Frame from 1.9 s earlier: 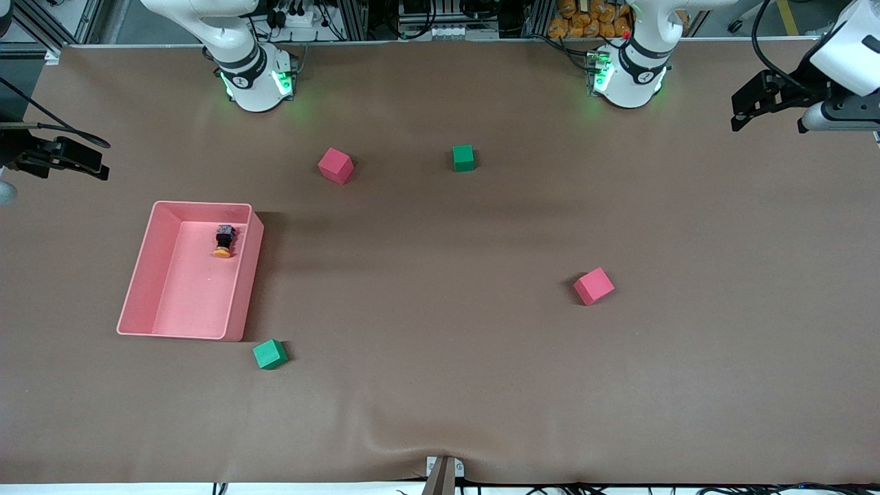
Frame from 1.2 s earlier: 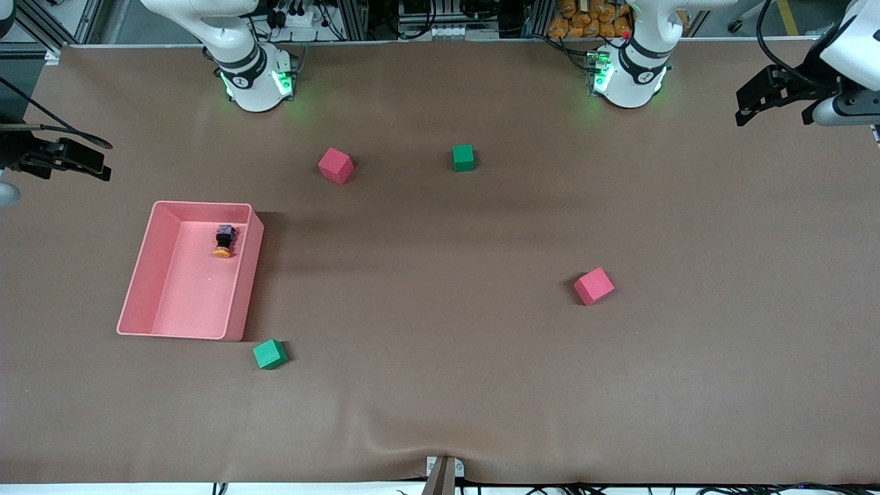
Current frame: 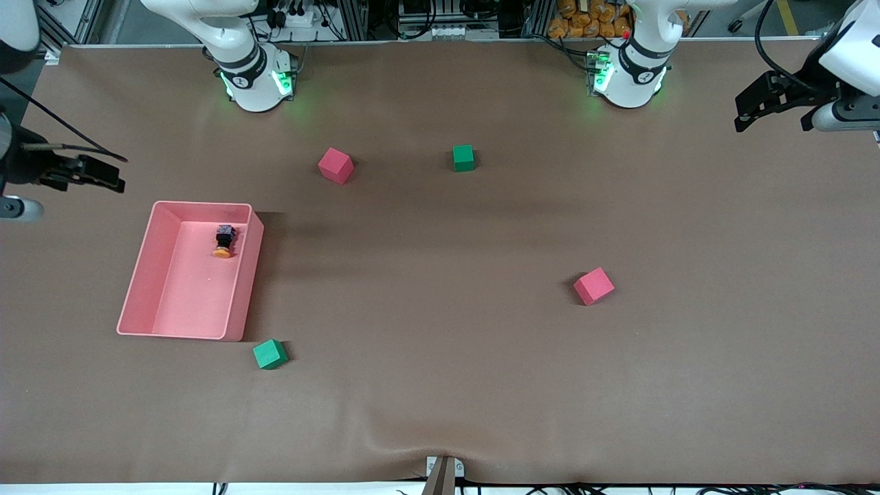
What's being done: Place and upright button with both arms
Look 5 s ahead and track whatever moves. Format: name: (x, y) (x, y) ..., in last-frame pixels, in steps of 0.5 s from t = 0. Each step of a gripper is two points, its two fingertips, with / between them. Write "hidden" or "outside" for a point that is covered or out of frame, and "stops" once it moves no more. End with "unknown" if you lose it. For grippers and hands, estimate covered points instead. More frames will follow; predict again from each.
robot's left gripper: (741, 127)/(804, 124) (738, 126)/(802, 124) (735, 130)/(799, 128) (725, 144)/(787, 143) (710, 145)/(771, 146) (705, 147)/(765, 148) (696, 148)/(756, 150) (692, 145)/(752, 148) stops
robot's right gripper: (69, 186)/(121, 187) (85, 197)/(135, 198) (86, 197)/(135, 199) (86, 198)/(136, 199) (86, 198)/(136, 199) (86, 198)/(136, 199) (86, 198)/(136, 199) (86, 198)/(136, 199) (86, 198)/(136, 199) (94, 208)/(143, 209) (129, 231)/(173, 232)

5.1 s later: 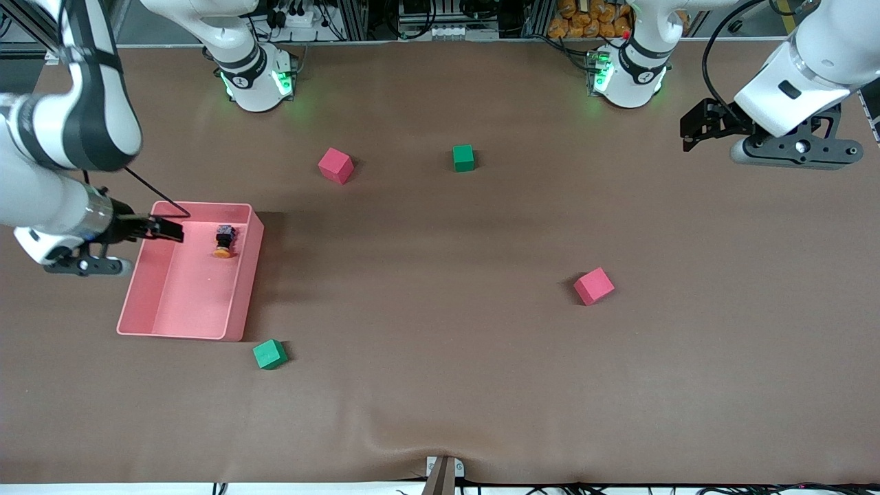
robot's left gripper: (687, 147)/(748, 150) (692, 147)/(754, 150) (690, 146)/(753, 150) (677, 143)/(739, 149) (677, 143)/(739, 149) (674, 144)/(736, 150) (673, 144)/(735, 151) (666, 142)/(728, 150) (672, 144)/(735, 150) (674, 144)/(738, 150) (686, 146)/(751, 151)
robot's right gripper: (136, 236)/(179, 237) (162, 254)/(203, 254) (170, 262)/(210, 262) (177, 264)/(216, 264) (177, 264)/(216, 264) (183, 272)/(221, 272) (187, 267)/(222, 267) (155, 242)/(192, 241) (172, 239)/(207, 238) (188, 246)/(222, 247) (205, 244)/(235, 245)

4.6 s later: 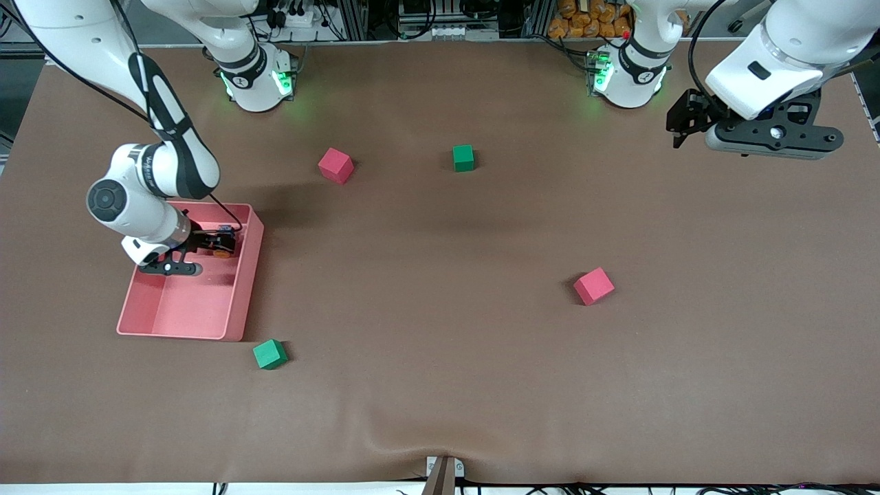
black push button with orange cap: (224, 241) (224, 241) (224, 241) (203, 248) (209, 252) hidden hidden hidden (465, 254) stops
robot's left gripper: (677, 144)/(741, 150) (690, 148)/(755, 152) stops
robot's right gripper: (194, 248)/(228, 249) (210, 243)/(233, 245) (216, 245)/(230, 245) (196, 255)/(211, 251) (201, 260)/(217, 252) (321, 259)/(337, 252) (427, 258)/(442, 257) (451, 262)/(473, 261) (368, 273)/(410, 271) (212, 266)/(261, 263) (79, 190)/(131, 188)

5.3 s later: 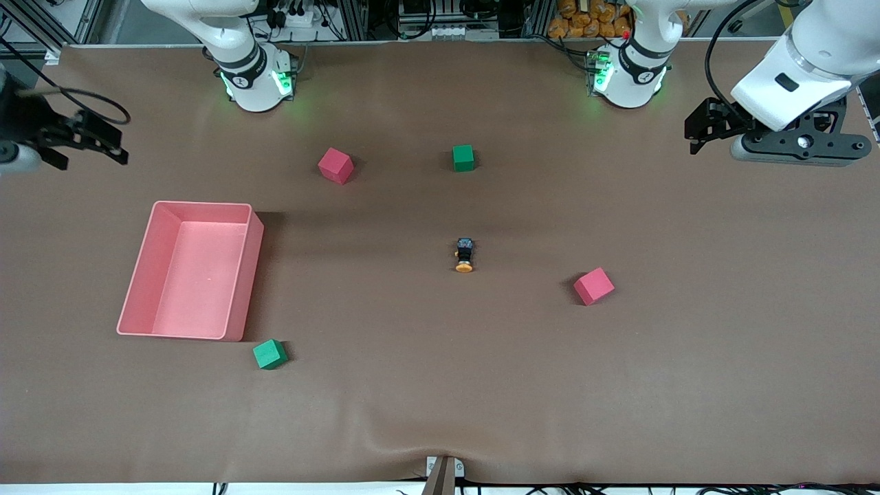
robot's left gripper: (695, 150)/(759, 154) (695, 150)/(759, 154) (695, 150)/(759, 154) (696, 150)/(760, 154) (706, 152)/(771, 154) (694, 151)/(757, 155) (544, 188)/(590, 197) (456, 221)/(494, 223) (448, 249)/(484, 246) (453, 250)/(483, 246) (458, 246)/(473, 244)
robot's right gripper: (70, 165)/(125, 160) (45, 159)/(102, 152) (51, 153)/(107, 146) (57, 161)/(112, 155) (52, 162)/(108, 156) (46, 167)/(102, 162) stops

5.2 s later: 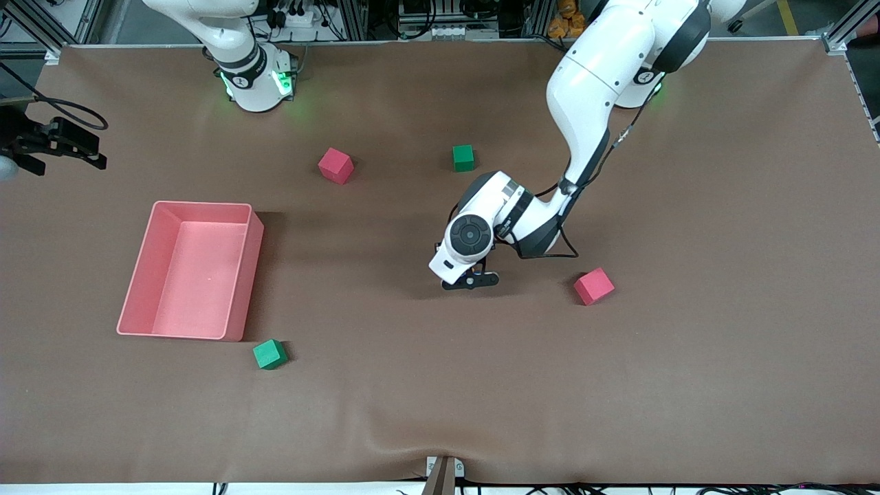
black push button with orange cap: hidden hidden hidden (392, 238) (396, 246) (407, 255) stops
robot's left gripper: (459, 247)/(474, 246) (443, 249)/(459, 246) (403, 237)/(419, 235) (390, 237)/(406, 235) (394, 254)/(410, 252) (407, 264)/(422, 263) (393, 248)/(425, 243) (374, 211)/(410, 200) (389, 202)/(434, 188) (458, 220)/(512, 208) (586, 232)/(642, 222)

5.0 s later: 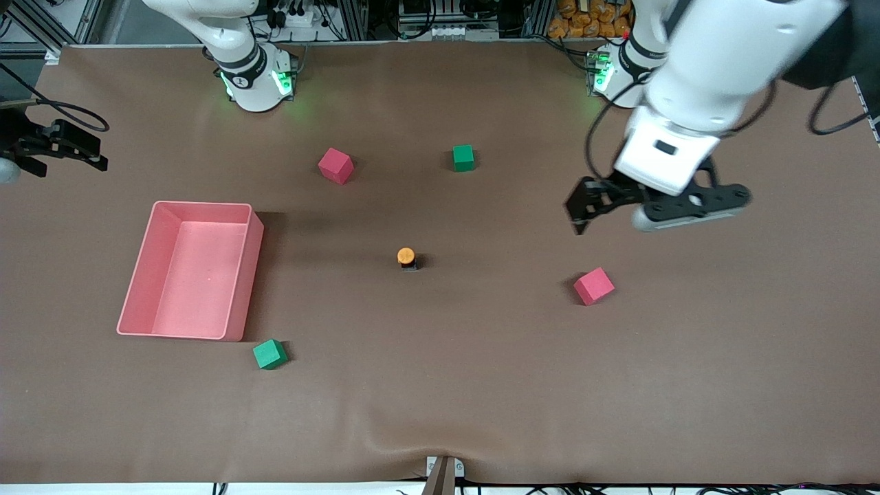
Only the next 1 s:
robot's left gripper: (575, 232)/(630, 222) (691, 206)/(753, 207) (711, 144)/(770, 144)

